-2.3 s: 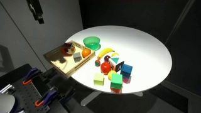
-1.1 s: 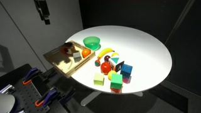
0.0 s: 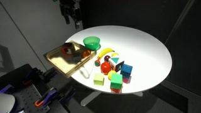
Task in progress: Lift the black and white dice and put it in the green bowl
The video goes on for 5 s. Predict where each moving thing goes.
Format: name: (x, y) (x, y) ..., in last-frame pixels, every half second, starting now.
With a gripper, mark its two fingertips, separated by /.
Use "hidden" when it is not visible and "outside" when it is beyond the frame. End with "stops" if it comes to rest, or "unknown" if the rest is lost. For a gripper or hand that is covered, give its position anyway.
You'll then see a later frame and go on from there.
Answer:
gripper: (77, 29)/(69, 25) (86, 34)/(76, 30) (87, 34)/(77, 30) (89, 37)/(80, 33) (97, 42)/(89, 36) (105, 45)/(97, 39) (110, 50)/(102, 43) (113, 54)/(105, 47) (116, 56)/(108, 50) (117, 60)/(109, 53) (117, 62)/(109, 55)

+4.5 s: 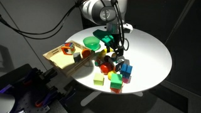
black and white dice: (116, 64) (116, 64) (116, 64) (116, 64) (116, 64) (117, 63) (116, 58) (111, 49) (105, 43) (98, 42) (90, 40)
gripper: (117, 60)/(109, 53) (117, 62)/(109, 56) (118, 64)/(110, 57) (118, 65)/(110, 58) (117, 65)/(110, 60) (115, 63)/(113, 61) (114, 56)/(113, 55) (110, 46)/(109, 45) (101, 39)/(100, 39) (93, 37)/(92, 37) (87, 38)/(87, 37)

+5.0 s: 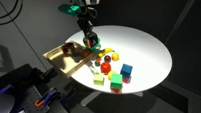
black and white dice: (90, 40) (87, 40) (84, 41) (80, 41) (79, 40) (83, 38) (86, 37) (87, 37) (89, 36) (91, 40) (92, 41)
gripper: (87, 38)/(87, 37) (86, 39)/(86, 38) (85, 39)/(84, 39) (77, 39)/(76, 39) (76, 38)/(75, 38) (80, 36)/(79, 35) (84, 36)/(83, 35) (85, 34)/(85, 33) (88, 33)/(86, 33) (91, 33)/(84, 32) (90, 31)/(82, 30)

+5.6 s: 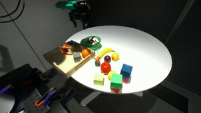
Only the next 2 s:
gripper: (85, 29)/(76, 28) (77, 30)/(68, 28) (67, 27)/(58, 25) (59, 21)/(49, 19) (54, 17)/(45, 15)

